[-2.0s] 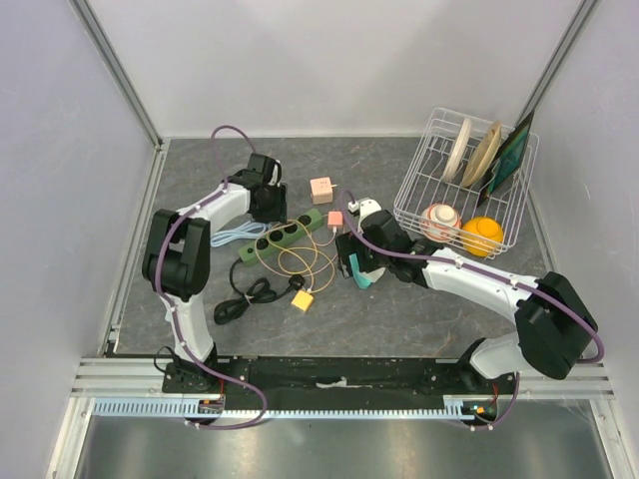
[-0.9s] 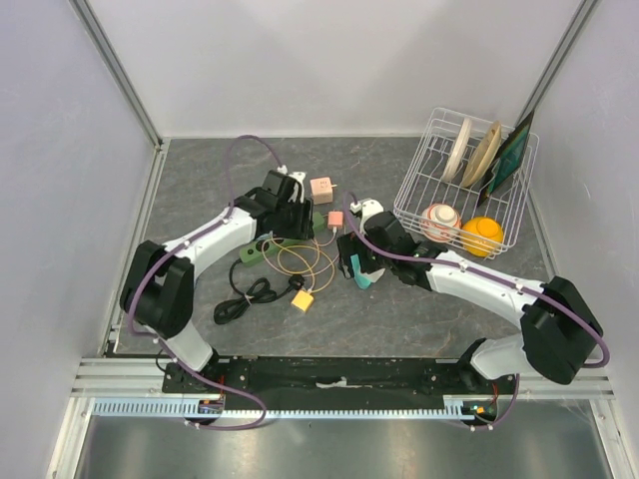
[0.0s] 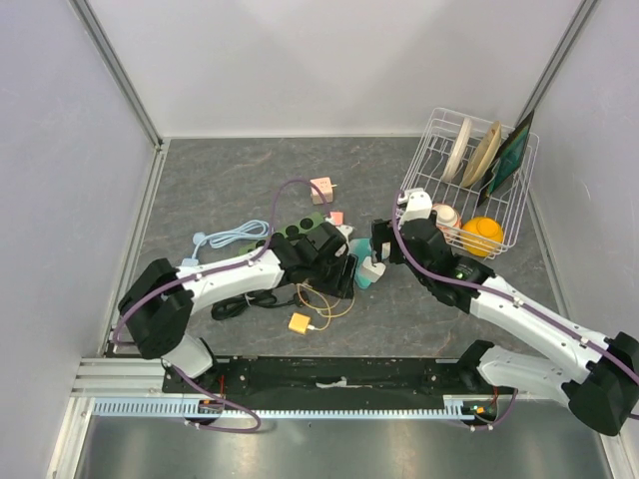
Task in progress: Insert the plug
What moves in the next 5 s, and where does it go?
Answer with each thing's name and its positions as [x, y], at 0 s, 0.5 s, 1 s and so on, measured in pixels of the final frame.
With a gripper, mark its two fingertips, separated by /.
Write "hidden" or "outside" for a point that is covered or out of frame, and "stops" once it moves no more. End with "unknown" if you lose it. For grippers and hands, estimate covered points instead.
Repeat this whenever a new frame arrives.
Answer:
pink cube plug adapter: [321, 190] [321, 190] [321, 190] hidden hidden hidden hidden [338, 201] [333, 228] [328, 243] [327, 244]
robot's left gripper: [333, 289]/[352, 296] [278, 225]/[310, 227] [253, 244]/[284, 244] [280, 267]/[291, 267] [313, 314]/[333, 323] [285, 274]/[314, 281] [252, 257]/[283, 256] [267, 246]/[296, 245] [292, 227]/[317, 222] [304, 227]/[329, 221] [311, 241]/[335, 234]
robot's right gripper: [372, 240]/[406, 233] [353, 223]/[387, 214] [327, 198]/[358, 189] [313, 193]/[342, 185] [310, 189]/[336, 182] [315, 190]/[332, 185] [317, 189]/[336, 183] [333, 194]/[354, 189] [332, 227]/[348, 220] [328, 247]/[339, 233] [327, 248]/[337, 233]

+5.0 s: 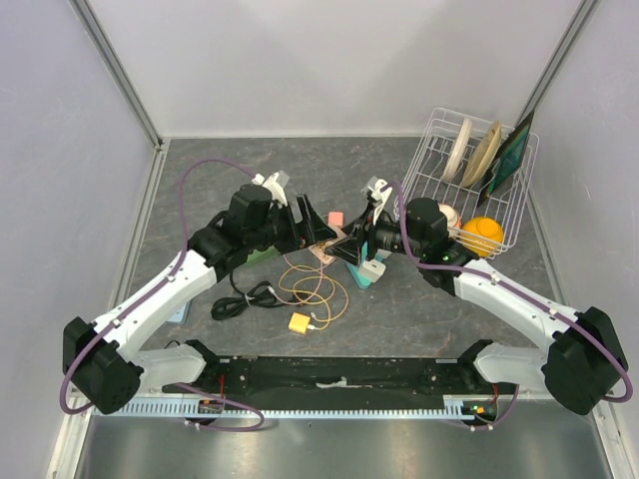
pink cube plug adapter: [327, 244] [327, 244] [326, 243] [321, 239] [317, 236] [317, 239] [334, 239] [335, 242] [337, 246] [339, 246] [337, 254]
light blue power strip: [185, 290] [185, 290] [185, 290] [185, 290] [185, 290] [185, 290] [185, 290] [185, 290] [185, 290] [238, 289] [269, 291]
green power strip: [282, 237] [282, 237] [282, 237] [282, 237] [282, 237] [282, 237] [282, 237] [282, 237] [282, 237] [286, 235] [299, 226]
teal triangular socket with white adapters: [365, 257] [365, 257] [365, 257] [365, 257] [365, 257] [365, 257] [365, 257] [365, 257] [365, 257] [367, 257] [378, 252]
bundled black power cord: [252, 300] [252, 300] [252, 300] [252, 300] [252, 300] [252, 300] [252, 300] [252, 300] [252, 300] [282, 279] [307, 282]
robot's left gripper: [312, 242]/[335, 235] [321, 244]/[336, 233] [316, 243]/[330, 231] [312, 240]/[327, 226] [311, 242]/[326, 227] [311, 244]/[324, 228] [281, 232]/[304, 213] [185, 277]/[207, 251] [173, 292]/[190, 266] [232, 290]/[246, 275] [267, 293]/[280, 284]
robot's right gripper: [327, 248]/[337, 233] [326, 248]/[336, 231] [328, 248]/[345, 219] [317, 266]/[336, 228] [314, 254]/[333, 224] [315, 252]/[329, 230] [330, 257]/[347, 237] [332, 256]/[350, 237] [334, 259]/[352, 240] [336, 259]/[354, 240] [333, 268]/[349, 248]

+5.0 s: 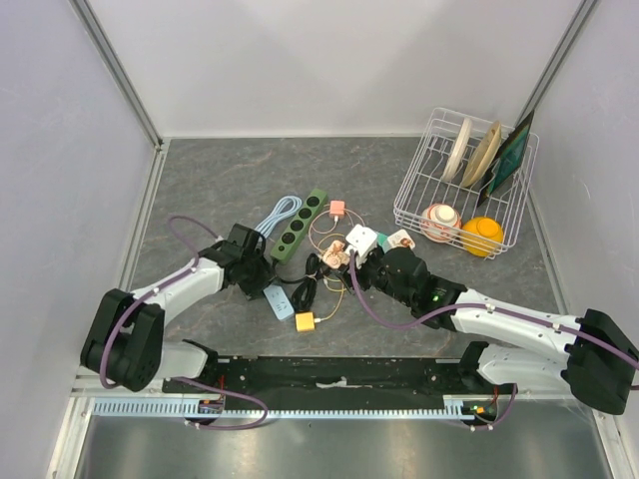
pink cube plug adapter: [336, 254] [318, 267] [305, 263] [288, 262] [297, 250] [308, 238] [306, 238] [307, 240] [310, 247] [312, 251] [314, 259]
light blue power strip: [271, 291] [265, 303] stops
robot's left gripper: [267, 294]/[280, 284] [261, 305]/[275, 297] [248, 283]/[273, 272] [238, 270]/[263, 258] [254, 259]/[279, 258] [287, 249]/[309, 272] [290, 232]/[314, 254] [282, 230]/[310, 257] [291, 230]/[313, 264] [303, 240]/[315, 265] [305, 259]/[319, 280]
robot's right gripper: [333, 269]/[349, 249] [315, 283]/[326, 261] [303, 275]/[312, 256] [288, 272]/[294, 254] [293, 256]/[310, 248] [303, 242]/[322, 239] [299, 246]/[318, 244] [302, 248]/[320, 245] [304, 258]/[321, 254] [304, 260]/[320, 254] [316, 241]/[335, 221]

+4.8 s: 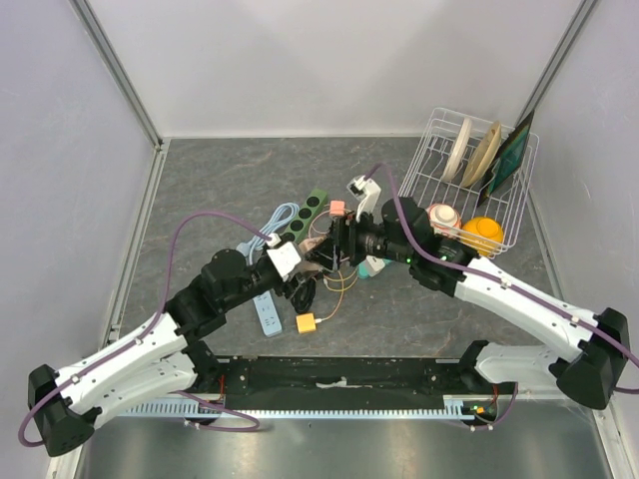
pink cube plug adapter: [313, 254] [317, 268] [322, 269] [324, 266] [326, 258] [333, 248] [334, 249] [331, 257] [311, 283] [289, 300] [280, 303]
light blue power strip: [264, 304] [264, 304] [264, 304] [264, 304] [264, 304] [264, 304] [270, 300] [272, 298] [275, 294] stops
robot's left gripper: [304, 247]/[317, 269] [309, 263]/[321, 285] [316, 262]/[327, 284] [319, 263]/[330, 285] [288, 248]/[315, 269] [242, 287]/[270, 280] [254, 294]/[275, 291] [266, 286]/[280, 287] [264, 252]/[296, 255] [219, 248]/[252, 242] [210, 254]/[243, 247]
robot's right gripper: [307, 254]/[327, 243] [334, 257]/[338, 220] [333, 284]/[326, 249] [330, 281]/[324, 259] [329, 270]/[328, 248] [334, 260]/[341, 239] [335, 261]/[342, 240] [334, 268]/[341, 247] [316, 295]/[318, 272] [293, 308]/[291, 286] [283, 313]/[281, 291]

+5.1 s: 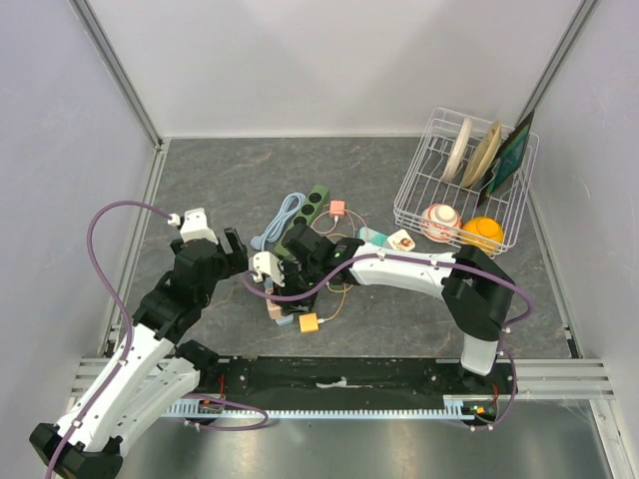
robot's right gripper: [283, 312]/[281, 290] [285, 313]/[283, 291] [286, 314]/[282, 293] [284, 314]/[278, 293] [286, 317]/[280, 296] [286, 316]/[281, 295] [287, 315]/[283, 293] [288, 316]/[284, 294] [292, 317]/[288, 295] [295, 314]/[292, 292] [315, 313]/[310, 281]

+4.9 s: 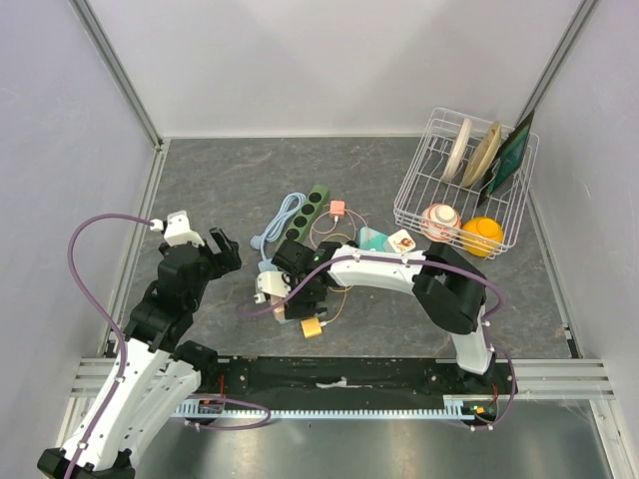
pink cube plug adapter: [283, 304] [283, 303] [283, 303] [284, 304] [284, 305] [284, 306] [282, 306] [281, 306] [274, 305] [238, 292] [214, 286]
light blue power strip: [276, 291] [276, 291] [276, 291] [276, 291] [276, 291] [276, 291] [275, 292] [274, 292] [267, 291] [232, 281] [209, 275]
robot's left gripper: [204, 252]/[235, 243] [228, 267]/[258, 259] [261, 303]/[281, 298] [267, 304]/[278, 300] [274, 306]/[274, 306] [273, 307]/[273, 307] [266, 310]/[279, 303] [260, 300]/[289, 289] [261, 302]/[284, 297] [207, 285]/[229, 277] [214, 247]/[248, 237]
robot's right gripper: [314, 313]/[309, 281] [318, 301]/[319, 267] [304, 286]/[323, 270] [289, 293]/[299, 289] [286, 299]/[293, 296] [285, 301]/[291, 298] [281, 299]/[289, 293] [315, 232]/[339, 224] [345, 253]/[368, 246] [351, 257]/[374, 250] [354, 257]/[379, 246]

